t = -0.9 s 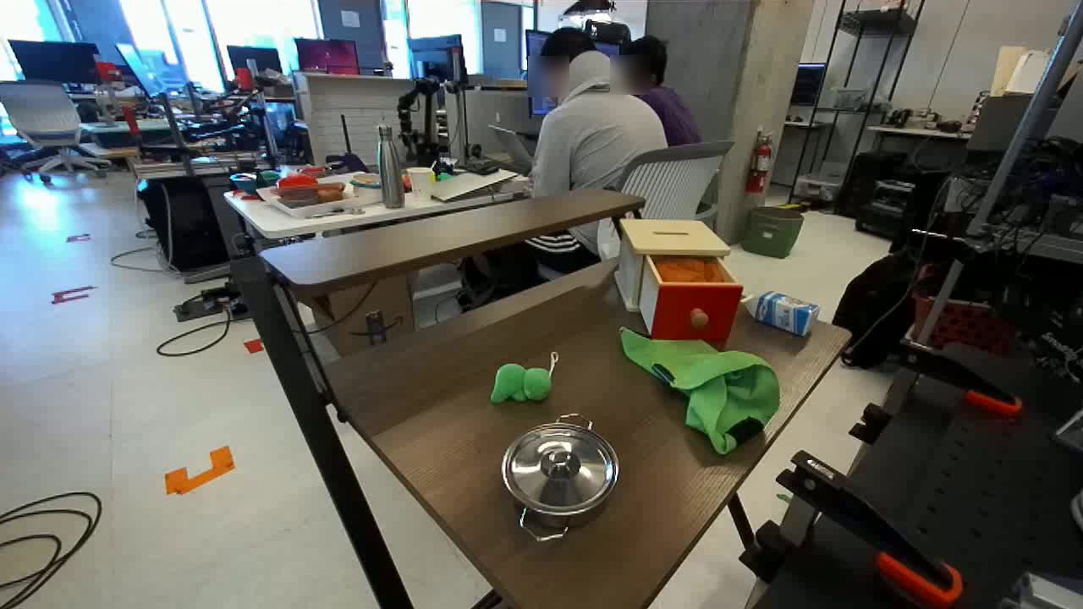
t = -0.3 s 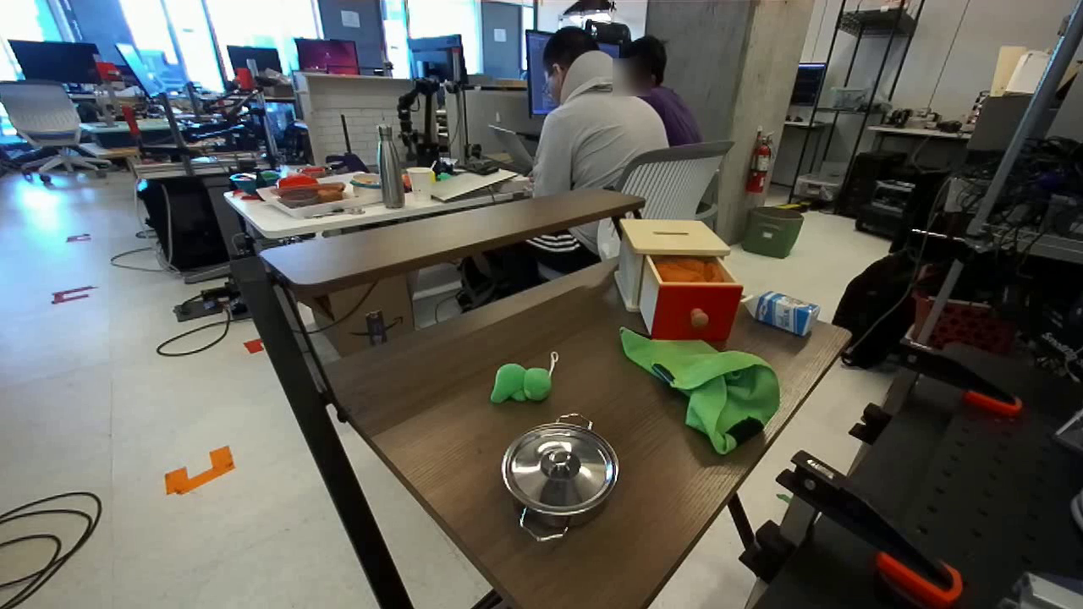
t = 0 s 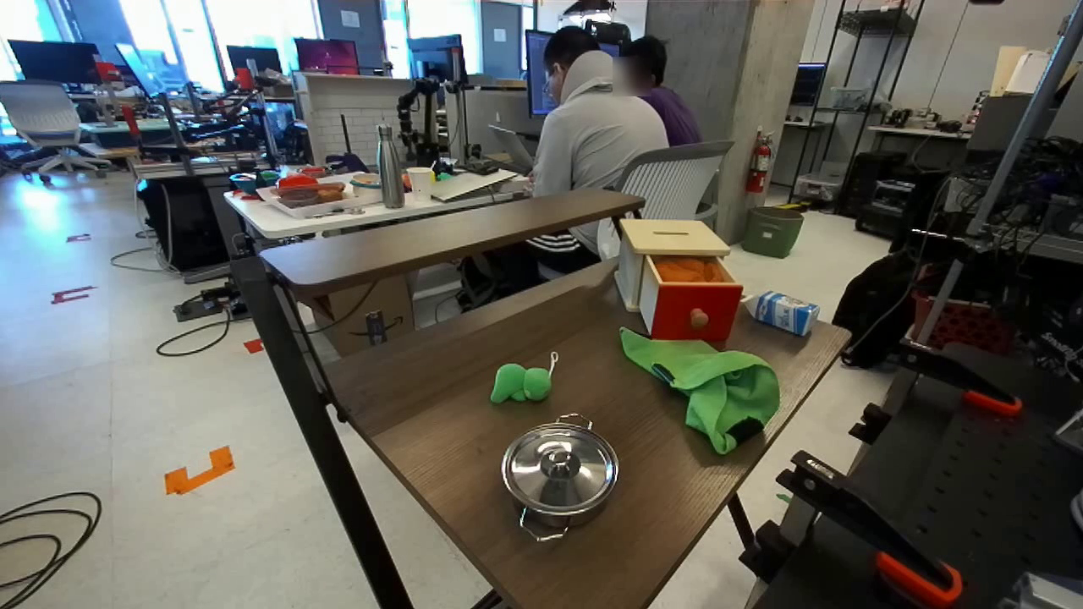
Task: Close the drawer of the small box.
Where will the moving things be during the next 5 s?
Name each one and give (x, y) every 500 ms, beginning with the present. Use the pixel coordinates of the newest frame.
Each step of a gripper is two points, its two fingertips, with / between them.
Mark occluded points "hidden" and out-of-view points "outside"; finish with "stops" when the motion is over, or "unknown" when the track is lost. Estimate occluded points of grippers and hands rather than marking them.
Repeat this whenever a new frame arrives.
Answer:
red wooden drawer with knob: (687, 296) (687, 296) (687, 296) (687, 296) (687, 296) (687, 296) (685, 294) (684, 293) (678, 282) (673, 274) (672, 272)
robot gripper: outside (825, 101)/(891, 121) (756, 225)/(833, 232) (753, 277)/(834, 278) (744, 309)/(825, 306) (724, 309)/(799, 306) (697, 308)/(768, 307) (670, 306)/(738, 308) (667, 291)/(732, 296) (667, 281)/(730, 287) (672, 280)/(734, 284)

